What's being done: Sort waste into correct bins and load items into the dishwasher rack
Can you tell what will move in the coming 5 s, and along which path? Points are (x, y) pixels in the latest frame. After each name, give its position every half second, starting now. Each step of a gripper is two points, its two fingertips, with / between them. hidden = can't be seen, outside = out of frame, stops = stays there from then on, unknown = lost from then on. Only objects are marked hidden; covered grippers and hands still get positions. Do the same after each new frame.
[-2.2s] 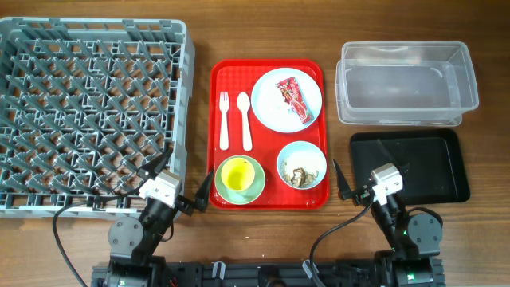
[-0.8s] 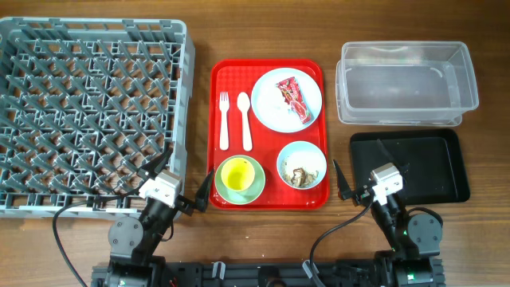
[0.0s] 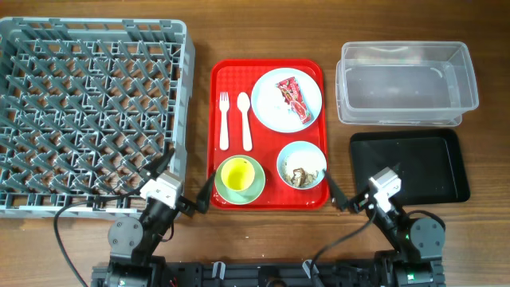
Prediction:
yellow cup: (237, 174) (237, 174) (237, 174) (237, 174) (253, 147) (246, 136) (228, 134) (185, 147) (132, 174) (125, 194) hidden
robot's left gripper: (175, 150)/(214, 170) (202, 161)/(229, 206) (181, 157)/(217, 153) (139, 192)/(183, 178) (140, 192)/(183, 176) (210, 140)/(211, 128) (222, 144)/(218, 141) (223, 148)/(220, 147) (106, 191)/(127, 169) (122, 184)/(145, 160) (152, 183)/(192, 178)
robot's right gripper: (325, 170)/(362, 144) (322, 174)/(342, 143) (305, 163)/(338, 163) (246, 169)/(265, 166) (257, 154)/(257, 154) (269, 133)/(269, 133) (240, 124)/(240, 124) (239, 123)/(247, 117) (275, 157)/(290, 155) (273, 159)/(289, 156) (271, 138)/(296, 136)

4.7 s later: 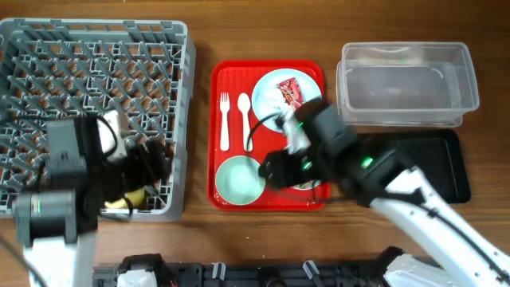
red wrapper: (294, 100) (294, 100) (295, 100) (295, 100) (295, 100) (281, 103) (273, 107) (274, 108) (296, 103) (332, 93) (357, 85)
crumpled white napkin: (277, 100) hidden hidden hidden (320, 113) hidden hidden hidden hidden hidden hidden
robot's left gripper: (136, 169)/(170, 153) (155, 177)/(196, 173) stops
robot's right gripper: (263, 169)/(282, 164) (264, 93)/(287, 89) (261, 93)/(280, 88) (278, 84)/(279, 84) (335, 81)/(355, 83) (303, 83)/(327, 82) (307, 101)/(310, 100) (345, 63)/(378, 66) (274, 117)/(287, 115) (366, 84)/(366, 84) (335, 116)/(350, 117)

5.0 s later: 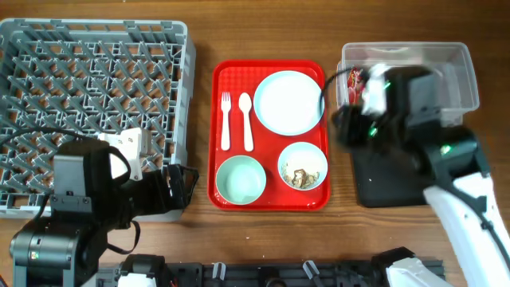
light blue bowl: (303, 166) (339, 164) (376, 161) (369, 147) (366, 139) (338, 150) (298, 165) (295, 164) stops
rice and food scraps: (301, 177) (343, 180) (385, 182) (380, 178) (371, 172) (369, 167) stops
robot's right gripper: (335, 116)/(350, 117) (276, 166)/(281, 166) (354, 146)/(354, 146) (359, 142)/(359, 142) (367, 136)/(367, 136) (337, 167)/(337, 167) (278, 169)/(285, 167) (300, 163)/(338, 140) (371, 166)/(419, 161) (386, 140)/(431, 145) (383, 143)/(428, 148)

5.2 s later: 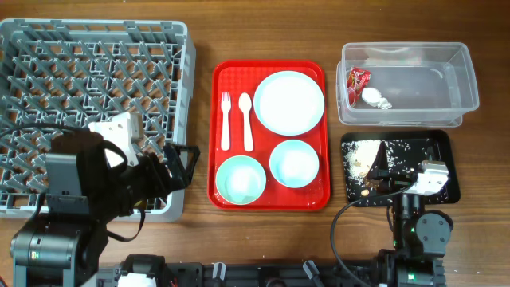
green bowl: (240, 180) (240, 180) (218, 163) (188, 141) (89, 104) hidden hidden (239, 171) (241, 172) (243, 172) hidden
robot's left gripper: (159, 161)/(198, 152) (221, 172)/(247, 169) (214, 178)/(222, 176) (160, 149)/(160, 149) (70, 114)/(70, 114) (63, 120)/(63, 120) (71, 137)/(71, 137) (209, 154)/(209, 154) (214, 171)/(239, 163) (261, 187)/(271, 191) (262, 185)/(263, 185)

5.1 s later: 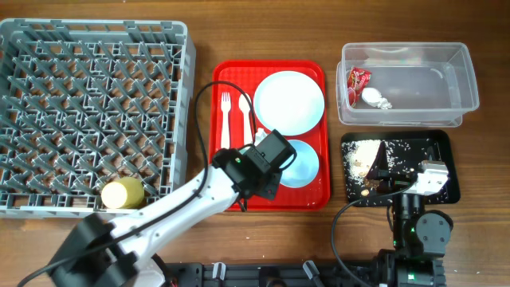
green bowl: hidden (172, 128) (104, 112) (76, 114) (76, 132) (98, 117) (113, 116) (114, 119) (116, 122) (85, 132) (68, 131)
robot's left gripper: (260, 183)/(260, 183) (132, 109)/(132, 109) (64, 101)/(64, 101) (70, 111)/(70, 111) (59, 131)/(49, 120) (63, 127)/(69, 107) (130, 123)/(165, 110) (126, 113)/(143, 109) (143, 114)/(143, 114) (83, 121)/(83, 121) (69, 125)/(69, 125)

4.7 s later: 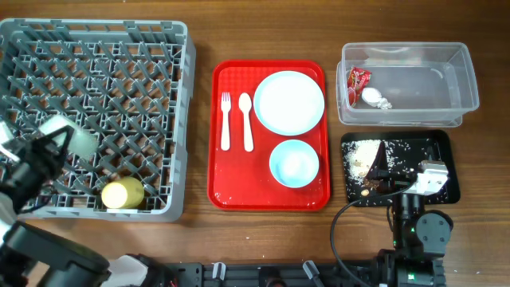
green bowl: (70, 136) (70, 129) (82, 129) (80, 131) (100, 136) (100, 148) (100, 153) (101, 157) (101, 156) (99, 149) (81, 133)
robot's left gripper: (69, 126)/(69, 126) (77, 119)/(77, 119) (84, 130)/(84, 129) (71, 139)/(58, 125) (62, 151)/(69, 129) (110, 132)/(132, 118) (120, 145)/(134, 138) (120, 141)/(121, 141) (124, 144)/(127, 142) (90, 117)/(91, 117) (58, 126)/(58, 126)

